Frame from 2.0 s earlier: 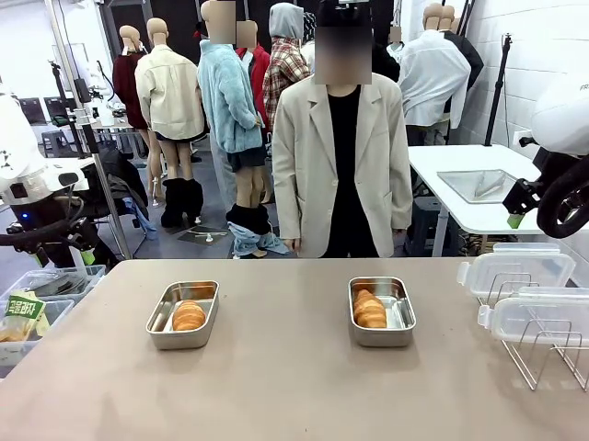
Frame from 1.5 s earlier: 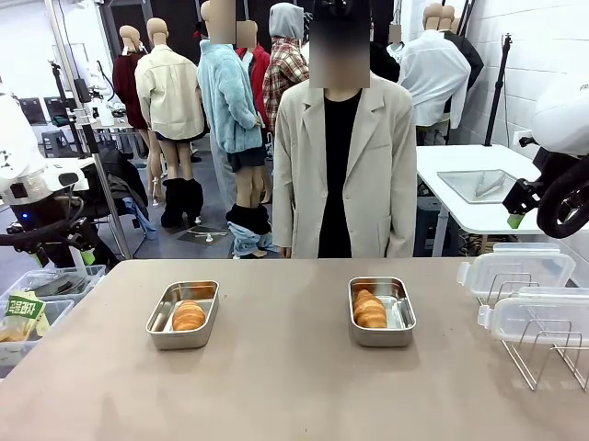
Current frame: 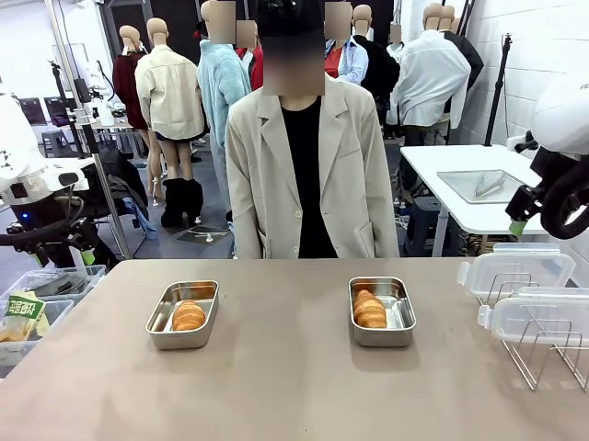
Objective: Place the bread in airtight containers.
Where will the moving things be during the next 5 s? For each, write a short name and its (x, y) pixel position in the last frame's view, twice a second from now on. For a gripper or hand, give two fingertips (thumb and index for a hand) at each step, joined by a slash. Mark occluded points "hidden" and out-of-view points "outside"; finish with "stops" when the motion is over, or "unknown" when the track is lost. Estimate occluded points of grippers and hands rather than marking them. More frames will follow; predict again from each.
clear plastic lid: (545, 318) (545, 318) (545, 318) (545, 318) (545, 318) (545, 317) (545, 314) (544, 311) (544, 303) (547, 279) (488, 215)
robot's right gripper: (559, 225)/(516, 232) (554, 251)/(546, 274) (549, 256)/(555, 281) (544, 269)/(564, 293) (532, 273)/(546, 298) (529, 294)/(543, 320) (533, 298)/(543, 316) (537, 305)/(539, 309) (539, 298)/(540, 300) (547, 270)/(548, 272) (486, 183)/(487, 186)

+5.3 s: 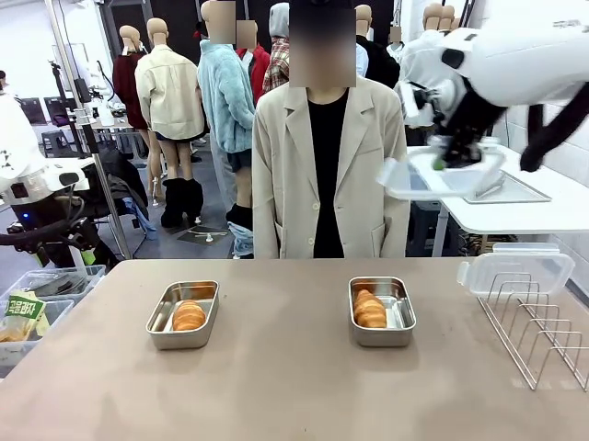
clear plastic lid: (444, 171) (380, 162) (383, 168) (385, 175) (384, 180) (368, 182) (361, 184) (353, 186) (342, 191) (344, 201) (361, 221)
hand on the left: outside outside outside outside outside outside outside outside outside (317, 214)/(309, 225) (340, 222)/(332, 234)
hand on the right: outside (368, 194)/(355, 216) (379, 190)/(370, 206) (389, 185)/(385, 197) (394, 182)/(394, 189) (380, 184)/(380, 190) (373, 185)/(372, 191) (365, 186)/(363, 193) (359, 193)/(362, 205) (362, 207)/(366, 229) (379, 225)/(373, 247)
robot's right gripper: (433, 166)/(434, 169) (374, 159)/(374, 161) (377, 161)/(377, 163) (378, 164)/(378, 167) (390, 158)/(392, 175) (471, 152)/(487, 172) (494, 170)/(515, 184) stops

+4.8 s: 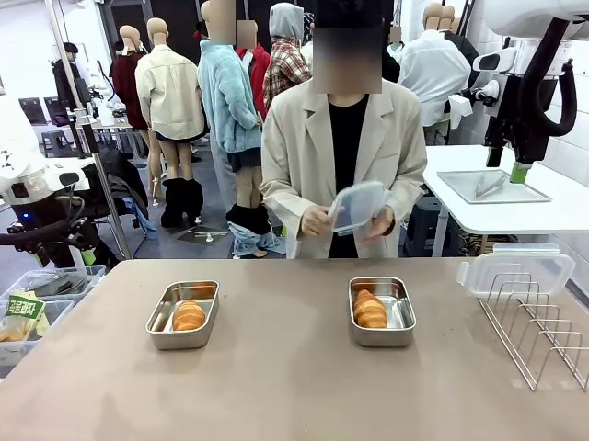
clear plastic lid: (358, 208) (367, 241) (375, 275) (382, 301) stops
hand on the left: (338, 209)/(331, 222) (343, 240)/(333, 252) (349, 271)/(335, 282) (354, 296)/(337, 307) (354, 299)/(341, 310) (355, 301)/(345, 313) (382, 312)/(375, 329) (374, 301)/(369, 317) (332, 246)/(327, 256) outside outside
hand on the right: (375, 213)/(364, 238) (387, 242)/(385, 261) (399, 271)/(406, 285) (409, 295)/(422, 304) (408, 297)/(419, 308) (408, 300)/(416, 311) (372, 268)/(373, 278) (375, 262)/(373, 268) (371, 236)/(373, 243) outside outside

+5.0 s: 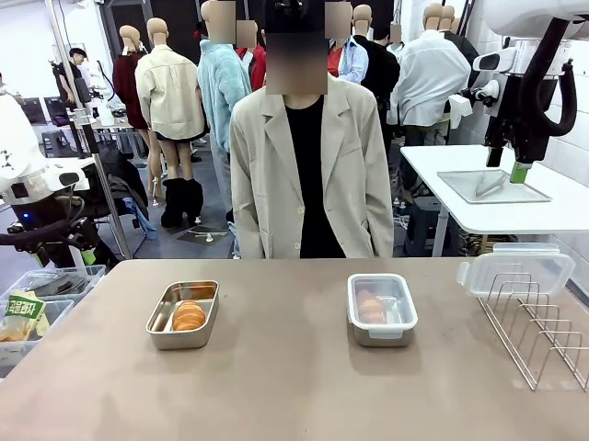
clear plastic lid: (518, 273) (518, 273) (518, 273) (518, 273) (518, 273) (518, 273) (515, 268) (514, 266) (497, 229) (479, 193) (433, 162)
robot's right gripper: (494, 168)/(515, 182) (494, 168)/(515, 182) (480, 191)/(500, 204) (484, 217)/(500, 232) (496, 237)/(509, 254) (499, 252)/(511, 268) (495, 255)/(502, 267) (496, 260)/(498, 263) (495, 252)/(496, 254) (487, 207)/(489, 209) (414, 156)/(416, 159)

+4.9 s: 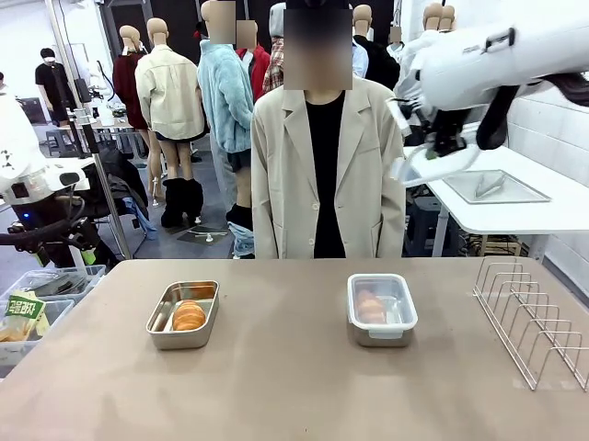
clear plastic lid: (439, 162) (409, 165) (391, 168) (392, 171) (394, 175) (365, 181) (357, 180) (350, 182) (351, 183) (344, 191) (327, 196)
hand on the right: outside outside (377, 184)/(379, 189) (388, 180)/(391, 185) (399, 175)/(402, 181) (373, 182)/(375, 189) (364, 181)/(365, 187) (357, 182)/(359, 189) (360, 184)/(361, 190) (360, 193)/(366, 209) (352, 202)/(352, 226)
robot's right gripper: (429, 158)/(431, 160) (380, 160)/(381, 162) (380, 164)/(381, 166) (380, 165)/(381, 167) (392, 161)/(397, 171) (463, 150)/(483, 164) (475, 183)/(499, 192) stops

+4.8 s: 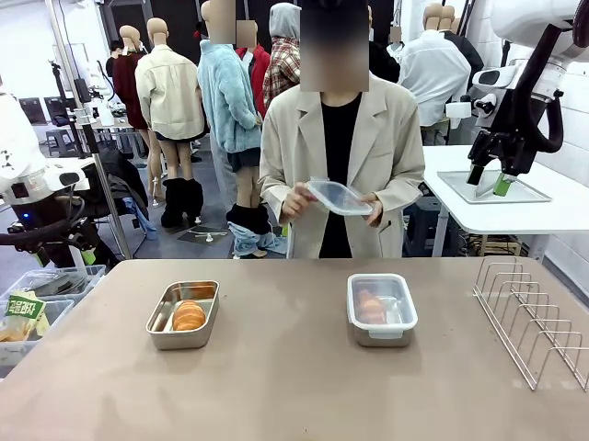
clear plastic lid: (339, 198) (300, 202) (227, 240) (189, 280) (182, 303) (183, 305) stops
hand on the left: (307, 186)/(316, 199) (273, 197)/(271, 207) (205, 234)/(199, 247) (163, 276)/(148, 285) (156, 302)/(141, 312) (158, 302)/(143, 311) (162, 306)/(138, 322) (169, 305)/(146, 329) (175, 308)/(167, 323) (184, 294)/(172, 304) (192, 279)/(177, 284)
hand on the right: (359, 199)/(368, 222) (328, 209)/(320, 231) (253, 235)/(255, 246) (215, 274)/(231, 287) (206, 296)/(224, 309) (208, 302)/(223, 316) (207, 306)/(213, 327) (203, 301)/(204, 328) (196, 275)/(189, 291) (208, 269)/(204, 281) (219, 262)/(219, 271)

